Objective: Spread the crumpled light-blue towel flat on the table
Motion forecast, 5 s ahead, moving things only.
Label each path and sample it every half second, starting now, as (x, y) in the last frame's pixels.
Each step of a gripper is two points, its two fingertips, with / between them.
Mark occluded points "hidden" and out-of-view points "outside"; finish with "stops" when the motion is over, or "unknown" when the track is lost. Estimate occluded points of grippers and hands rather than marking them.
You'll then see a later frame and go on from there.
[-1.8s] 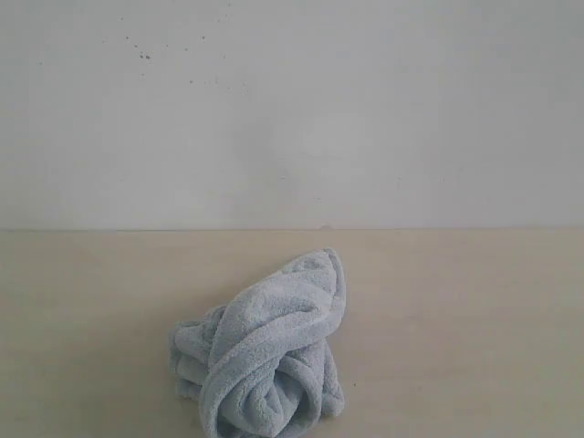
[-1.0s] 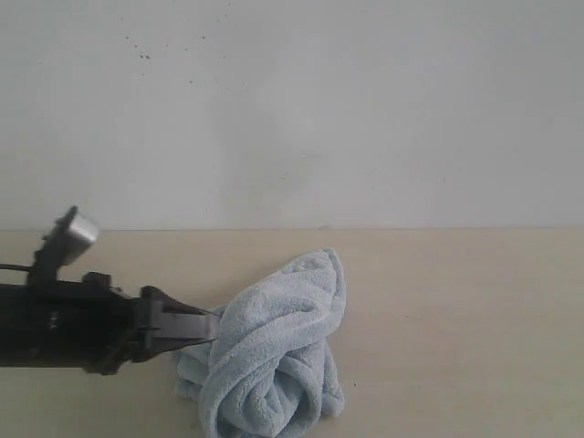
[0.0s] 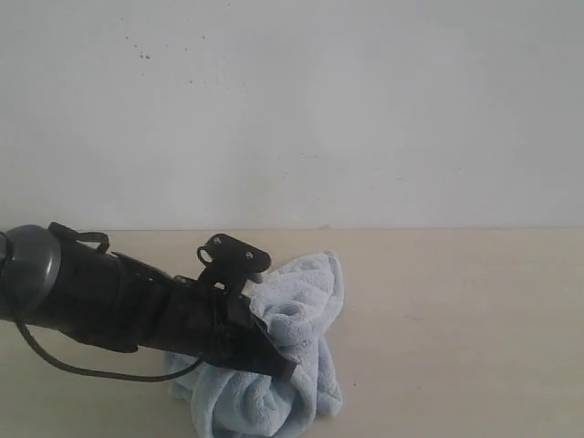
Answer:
light-blue towel: (261, 348) (230, 361) (199, 375) (181, 383) (181, 383) (181, 383) (180, 384) (182, 365) (181, 362) (171, 390) (166, 403)
robot's left gripper: (260, 346)/(269, 351) (179, 328)/(184, 331) (91, 406)/(104, 410) (127, 330)/(180, 352) (248, 293)/(292, 311) (243, 312)/(285, 331) (254, 339)/(293, 360) (227, 308)/(232, 310) (243, 238)/(248, 240) outside outside

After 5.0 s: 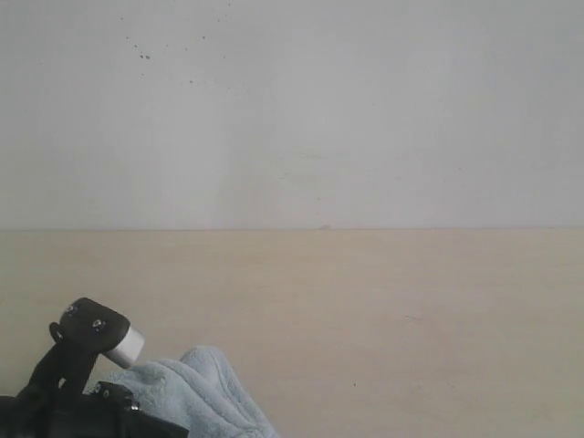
light-blue towel: (166, 403) (166, 403) (166, 403) (166, 403) (166, 403) (166, 403) (166, 403) (148, 396) (102, 379) (84, 402) (47, 412)
robot's left gripper: outside (147, 388)/(196, 418) (207, 394)/(250, 426) (221, 426)/outside (234, 395)/(268, 420) (216, 392)/(253, 421) (214, 414)/(242, 436) (225, 378)/(230, 382) (99, 261)/(105, 264) outside outside

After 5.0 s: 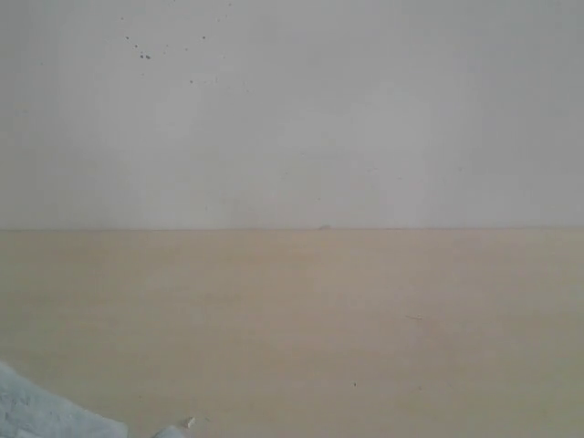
light-blue towel: (47, 412) hidden (53, 317) (6, 416) (8, 413) (8, 414) (8, 414) (7, 418) stops
robot's right gripper: outside outside outside outside outside outside outside outside outside (359, 339)/(359, 339) outside

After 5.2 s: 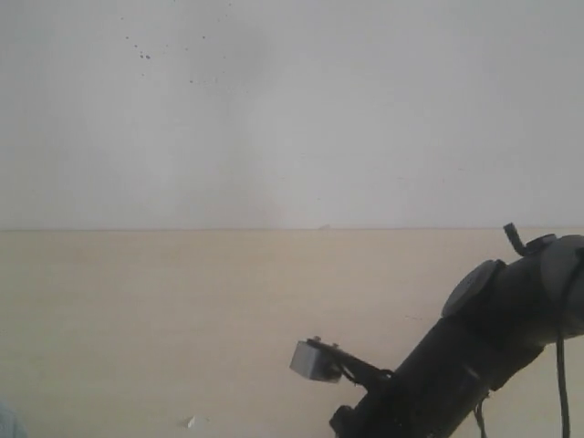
light-blue towel: (10, 422) (10, 421) (9, 424) (7, 424) (206, 413) (255, 410) (255, 410) (269, 408) stops
robot's right gripper: outside outside outside outside (304, 431)/(304, 431) (337, 395)/(337, 395) outside outside outside outside outside

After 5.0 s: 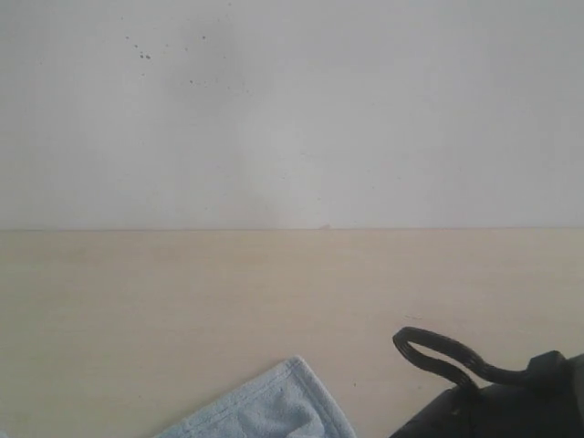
light-blue towel: (272, 409) (272, 410) (546, 431) (493, 400) (470, 376) (429, 387) (415, 381) (406, 374) (383, 365) (306, 358) (306, 366)
robot's left gripper: outside outside outside outside outside outside outside outside/(5, 282) outside outside outside
robot's right gripper: outside outside outside outside outside (538, 310)/(540, 309) (492, 288)/(494, 287) (466, 281)/(468, 281) (446, 237)/(448, 237) (438, 206)/(439, 206) (442, 222)/(444, 222)

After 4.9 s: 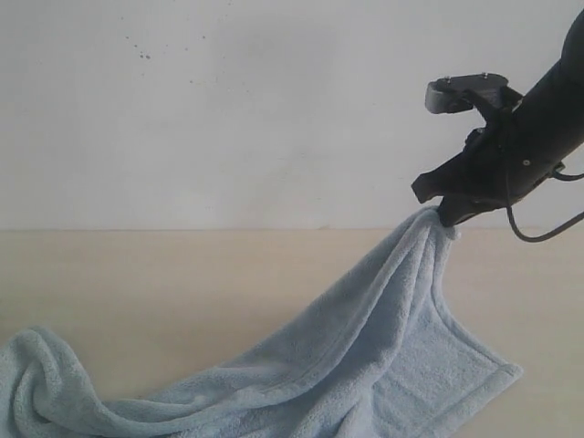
light-blue towel: (306, 365) (308, 368) (289, 364) (270, 361) (251, 358) (251, 358) (251, 358) (251, 358) (251, 358) (306, 370) (333, 378)
robot's left gripper: outside outside outside/(4, 319) outside/(5, 318) outside/(43, 313) outside/(44, 313) outside/(45, 310) (11, 318)/(60, 311) (25, 301)/(72, 295) (33, 303)/(79, 300) (24, 320)/(72, 326)
robot's right gripper: (441, 219)/(443, 219) (469, 234)/(471, 233) (540, 244)/(542, 243) (426, 164)/(427, 163) (410, 177)/(411, 177) (437, 259)/(438, 259) (422, 282)/(423, 281) (418, 305)/(418, 305) (421, 323)/(422, 323) (570, 405)/(571, 405) (567, 406)/(569, 406)

